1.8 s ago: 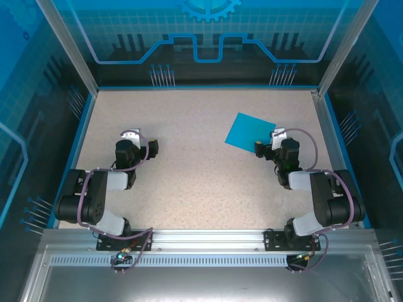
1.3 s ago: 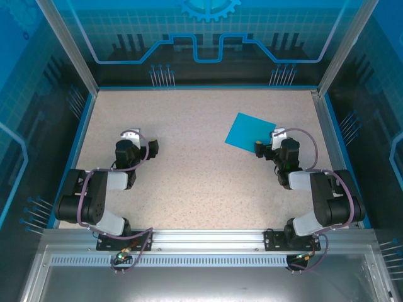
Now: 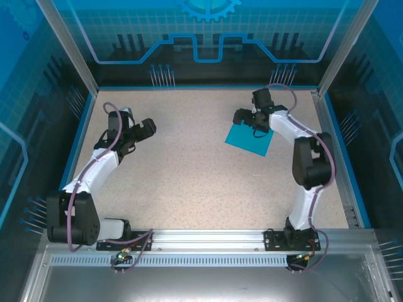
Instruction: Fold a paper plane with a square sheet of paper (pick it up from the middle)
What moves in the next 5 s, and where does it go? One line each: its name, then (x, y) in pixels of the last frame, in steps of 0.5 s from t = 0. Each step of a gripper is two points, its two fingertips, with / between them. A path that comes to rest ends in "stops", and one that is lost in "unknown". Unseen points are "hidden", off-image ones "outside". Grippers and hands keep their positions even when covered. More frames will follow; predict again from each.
blue square paper sheet: (251, 134) (251, 134) (227, 164) (220, 172) (220, 172) (220, 172) (221, 172) (214, 168) (206, 160) (207, 159) (212, 160)
robot's left gripper: (131, 133)/(150, 125) (138, 137)/(156, 128) (142, 138)/(160, 129) (148, 143)/(165, 134) (149, 144)/(166, 135) (149, 145)/(166, 136) (149, 145)/(166, 136) (151, 147)/(168, 138) (170, 151)/(183, 142) (180, 154)/(192, 146) (179, 153)/(192, 145)
robot's right gripper: (238, 120)/(257, 126) (231, 124)/(249, 130) (207, 155)/(227, 160) (208, 164)/(230, 167) (208, 172)/(229, 172) (209, 174)/(230, 173) (210, 173)/(229, 174) (214, 171)/(222, 172) (201, 153)/(204, 154) (208, 161)/(214, 162) (212, 161)/(224, 162)

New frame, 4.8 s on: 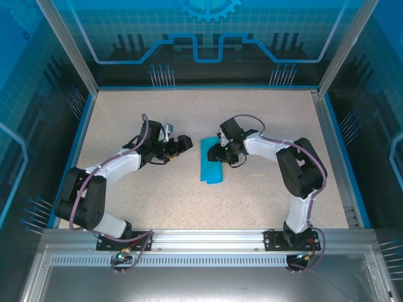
robot's left gripper: (179, 153)/(192, 145) (179, 153)/(192, 146) (184, 157)/(197, 150) (189, 158)/(198, 152) (195, 155)/(201, 151) (203, 152)/(207, 150) (206, 154)/(209, 152) (207, 156)/(209, 154) (208, 157)/(209, 156) (207, 160)/(208, 159) (207, 160)/(207, 160)
robot's right gripper: (210, 160)/(220, 161) (214, 163)/(225, 163) (217, 163)/(226, 164) (216, 163)/(226, 164) (216, 164)/(226, 164) (216, 164)/(226, 165) (216, 164)/(227, 165) (216, 164)/(226, 165) (216, 165)/(227, 166) (216, 165)/(227, 165) (218, 153)/(229, 155)

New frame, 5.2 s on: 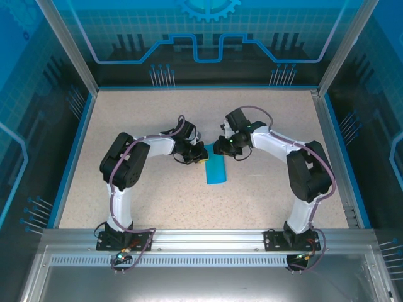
robot's right gripper: (215, 153)/(220, 154) (216, 158)/(218, 158) (221, 159)/(222, 160) (222, 153)/(223, 153) (215, 154)/(217, 154) (223, 147)/(224, 148) (216, 141)/(217, 142) (218, 143)/(219, 144) (225, 139)/(226, 140) (217, 163)/(218, 163) (218, 170)/(220, 170)

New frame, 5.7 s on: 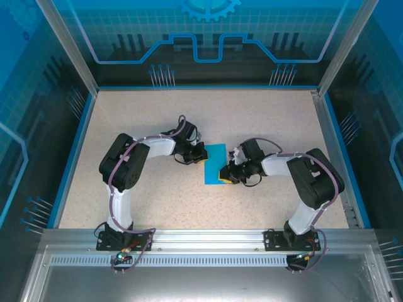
blue square paper sheet: (216, 164) (216, 164) (216, 164) (216, 164) (216, 164) (215, 164) (214, 164) (207, 162) stops
robot's left gripper: (206, 160)/(206, 160) (206, 160)/(206, 160) (206, 160)/(206, 160) (206, 160)/(206, 160) (206, 160)/(206, 160) (205, 160)/(205, 160) (203, 153)/(207, 151) (185, 159)/(189, 157) (197, 166)/(198, 166) (213, 176)/(213, 176) (213, 178)/(213, 178)
robot's right gripper: (218, 178)/(220, 179) (217, 178)/(219, 179) (218, 179)/(219, 180) (218, 170)/(219, 170) (221, 178)/(222, 178) (225, 179)/(226, 179) (220, 175)/(221, 176) (208, 177)/(209, 178) (211, 158)/(212, 159) (212, 164)/(213, 164) (212, 166)/(213, 166)

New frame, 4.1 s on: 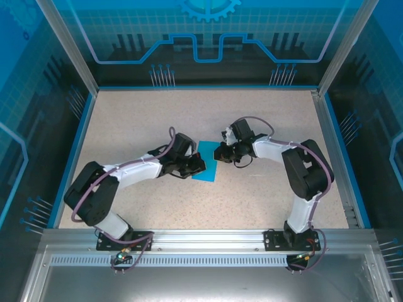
robot's left gripper: (204, 169)/(204, 169) (214, 175)/(214, 175) (213, 179)/(213, 179) (212, 179)/(212, 179) (211, 178)/(211, 178) (210, 178)/(211, 178) (211, 178)/(211, 178) (209, 178)/(213, 176) (180, 165)/(189, 159) (178, 170)/(189, 163) (181, 172)/(191, 165)
robot's right gripper: (214, 159)/(214, 159) (212, 165)/(213, 165) (212, 166)/(213, 166) (213, 167)/(213, 167) (212, 164)/(212, 164) (213, 152)/(214, 152) (215, 143)/(216, 143) (221, 131)/(223, 132) (207, 148)/(215, 148) (206, 163)/(213, 160) (207, 161)/(215, 159)

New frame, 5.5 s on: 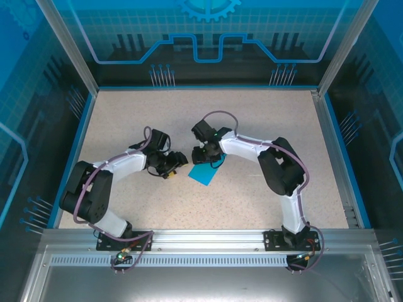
robot's left gripper: (176, 172)/(186, 165) (170, 173)/(180, 165) (176, 176)/(186, 169) (192, 181)/(201, 175) (199, 181)/(209, 175) (197, 184)/(208, 178) (199, 185)/(211, 179) (203, 183)/(214, 178) (208, 178)/(216, 174) (211, 174)/(219, 170) (213, 173)/(217, 170)
robot's right gripper: (197, 161)/(205, 160) (195, 179)/(202, 176) (206, 171)/(213, 169) (214, 170)/(220, 170) (215, 169)/(221, 170) (215, 169)/(221, 170) (215, 169)/(221, 171) (215, 169)/(221, 170) (217, 169)/(221, 170) (218, 169)/(221, 169) (224, 167)/(230, 169)

